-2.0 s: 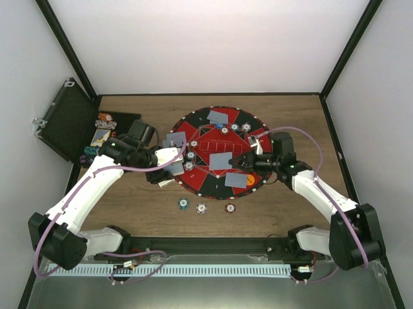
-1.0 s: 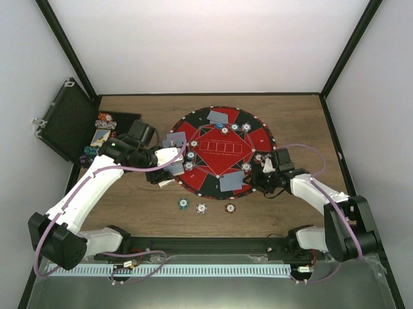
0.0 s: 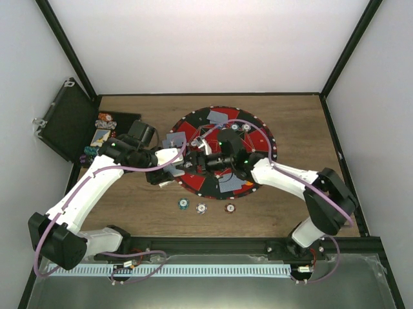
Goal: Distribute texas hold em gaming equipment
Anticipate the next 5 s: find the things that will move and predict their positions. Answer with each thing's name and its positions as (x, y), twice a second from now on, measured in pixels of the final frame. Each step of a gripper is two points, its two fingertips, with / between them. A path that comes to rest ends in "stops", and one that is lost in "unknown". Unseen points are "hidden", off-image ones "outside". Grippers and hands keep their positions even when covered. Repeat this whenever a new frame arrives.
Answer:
four of spades card: (174, 168) (174, 168) (177, 167) (180, 166) (185, 164) (194, 157) (211, 135) hidden hidden hidden hidden
robot's right gripper: (176, 167)/(185, 171) (166, 169)/(174, 173) (172, 166)/(177, 170) (178, 164)/(182, 166) (182, 163)/(186, 165) (191, 157)/(192, 157) (209, 136)/(209, 136) (211, 127)/(211, 127) (207, 146)/(210, 140) (202, 153)/(214, 134) (219, 111)/(244, 106)

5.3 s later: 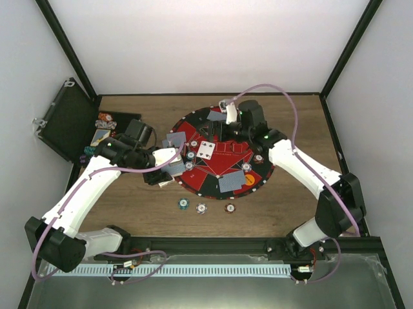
black-suit number card: (174, 168) (174, 168) (174, 168) (174, 168) (175, 168) (175, 168) (177, 167) (181, 165) (189, 160) (201, 149) (213, 131)
robot's right gripper: (197, 129)/(213, 127) (183, 155)/(192, 156) (172, 166)/(180, 167) (168, 164)/(174, 167) (174, 162)/(179, 165) (177, 161)/(185, 164) (169, 168)/(176, 171) (179, 163)/(184, 166) (185, 158)/(186, 159) (202, 143)/(202, 143) (220, 126)/(220, 126)

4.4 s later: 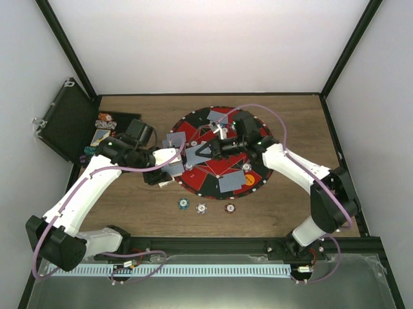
black-suit number card: (197, 154) (210, 136) hidden hidden hidden hidden hidden hidden (213, 147) stops
robot's right gripper: (197, 153)/(197, 153) (215, 122)/(215, 122) (216, 139)/(216, 139) (210, 150)/(222, 137) (204, 149)/(223, 136) (197, 162)/(202, 160) (203, 165)/(205, 165) (204, 155)/(206, 155) (189, 137)/(204, 136) (184, 157)/(195, 159) (173, 167)/(181, 169)

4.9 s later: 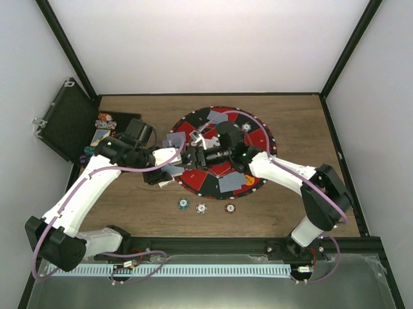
red-suit court card: (174, 168) (174, 168) (174, 167) (180, 165) (187, 162) (205, 152) hidden hidden hidden hidden (224, 145)
robot's right gripper: (174, 164)/(182, 166) (165, 166)/(172, 169) (170, 165)/(176, 168) (179, 161)/(183, 163) (184, 161)/(185, 161) (203, 152)/(203, 152) (232, 136)/(232, 136) (222, 136)/(222, 136) (219, 146)/(227, 137) (215, 148)/(233, 135) (206, 139)/(225, 139)

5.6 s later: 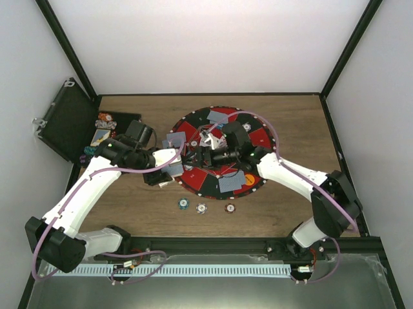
blue-backed playing card: (172, 168) (172, 168) (174, 168) (178, 167) (182, 166) (198, 158) (228, 143) (237, 136) (237, 139) (236, 140) hidden
robot's right gripper: (182, 162)/(193, 165) (173, 168)/(183, 172) (170, 169)/(178, 174) (178, 165)/(185, 169) (182, 165)/(185, 166) (191, 159)/(191, 159) (230, 142)/(230, 142) (240, 137)/(240, 137) (238, 138)/(242, 140) (243, 128)/(252, 132) (202, 141)/(216, 144)

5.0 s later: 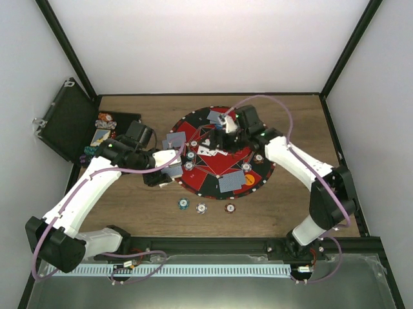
blue-backed playing card: (172, 170) (172, 170) (172, 170) (172, 170) (175, 169) (178, 168) (182, 166) (207, 152) (228, 141) (232, 145) (232, 148)
deck of blue-backed cards: (171, 171) (171, 171) (171, 171) (171, 171) (171, 171) (171, 171) (171, 171) (170, 172) (168, 173) (156, 174) (148, 183)
robot's left gripper: (168, 165)/(171, 180) (168, 165)/(171, 180) (168, 165)/(171, 180) (169, 165)/(172, 180) (169, 165)/(172, 180) (168, 166)/(171, 181) (168, 167)/(171, 181) (167, 166)/(171, 181) (165, 166)/(168, 181) (148, 171)/(153, 184) (139, 182)/(145, 194)
robot's right gripper: (199, 143)/(213, 146) (176, 159)/(185, 161) (169, 167)/(177, 169) (169, 170)/(176, 172) (172, 169)/(177, 171) (177, 167)/(181, 169) (182, 166)/(183, 166) (198, 162)/(198, 162) (230, 138)/(230, 138) (233, 143)/(235, 144) (234, 140)/(245, 144)

